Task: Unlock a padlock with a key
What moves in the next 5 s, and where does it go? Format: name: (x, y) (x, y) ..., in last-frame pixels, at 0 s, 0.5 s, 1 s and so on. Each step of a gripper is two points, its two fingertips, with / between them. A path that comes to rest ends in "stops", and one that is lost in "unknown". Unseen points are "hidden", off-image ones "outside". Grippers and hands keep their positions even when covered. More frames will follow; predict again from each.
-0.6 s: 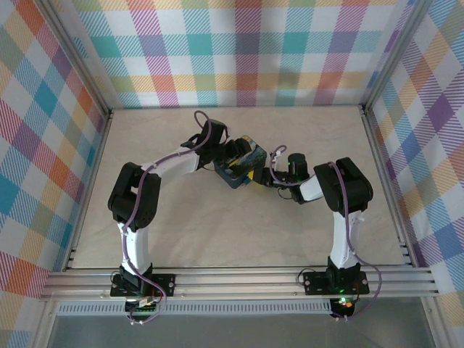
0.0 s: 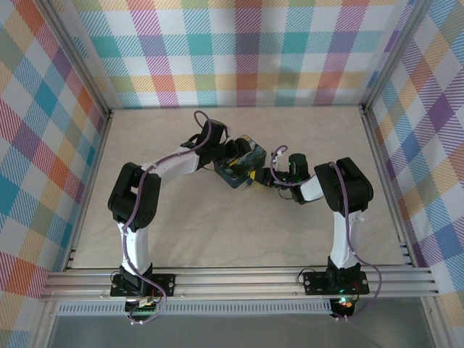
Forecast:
small blue padlock: (249, 181) (250, 179) (251, 177) (253, 174) (257, 171) (261, 173) stops
small silver key: (248, 187) (248, 185) (249, 184) (251, 181) (254, 177) (261, 179) (266, 182) stops
robot's left gripper: (240, 157)/(252, 150) (240, 157)/(252, 150) (239, 157)/(251, 150) (239, 157)/(251, 150) (239, 157)/(252, 150) (231, 154)/(246, 146) (202, 156)/(221, 149) (159, 171)/(184, 161) (132, 179)/(160, 169) (123, 182)/(151, 174) (129, 179)/(156, 173)
robot's right gripper: (251, 172)/(253, 172) (253, 171)/(253, 171) (256, 169)/(256, 169) (258, 166)/(258, 167) (261, 163)/(261, 163) (268, 160)/(268, 160) (275, 175)/(275, 175) (288, 185)/(300, 187) (301, 178)/(328, 178) (310, 176)/(336, 177) (307, 166)/(332, 166)

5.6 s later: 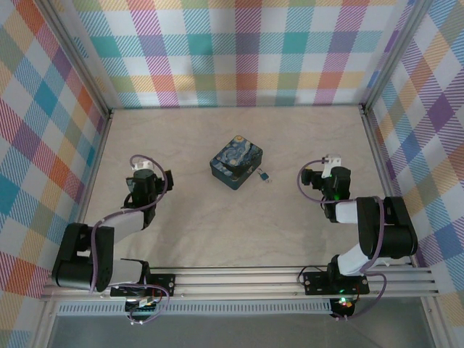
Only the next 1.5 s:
robot's left gripper: (138, 174)/(164, 170) (145, 175)/(169, 172) (145, 167)/(170, 165) (149, 169)/(173, 168)

